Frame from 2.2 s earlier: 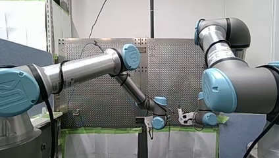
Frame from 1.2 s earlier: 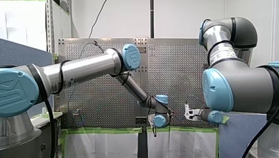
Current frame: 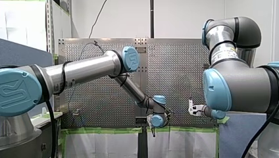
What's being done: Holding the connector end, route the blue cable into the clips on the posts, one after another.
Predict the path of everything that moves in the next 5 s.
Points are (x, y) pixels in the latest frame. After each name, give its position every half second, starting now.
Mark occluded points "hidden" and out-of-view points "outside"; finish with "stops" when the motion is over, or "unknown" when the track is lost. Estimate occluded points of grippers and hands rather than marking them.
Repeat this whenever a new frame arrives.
robot's left gripper: (167, 114) (168, 118) (167, 116) (167, 115) (165, 114) (164, 118) (161, 113) (159, 112) (158, 112) (158, 112) (158, 110)
robot's right gripper: (193, 108) (193, 109) (193, 109) (193, 108) (194, 106) (195, 109) (197, 107) (198, 104) (198, 108) (198, 105) (197, 105)

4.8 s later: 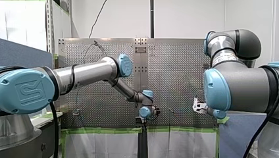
robot's left gripper: (158, 110) (157, 112) (163, 118) (167, 116) (170, 118) (171, 116) (173, 114) (173, 113) (174, 113) (174, 108) (167, 96)

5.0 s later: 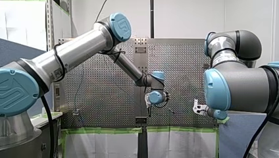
robot's left gripper: (167, 96) (159, 92) (155, 87) (150, 83) (144, 78) (136, 73) (130, 71) stops
robot's right gripper: (198, 108) (198, 108) (198, 111) (199, 110) (201, 106) (196, 99) (187, 89) stops

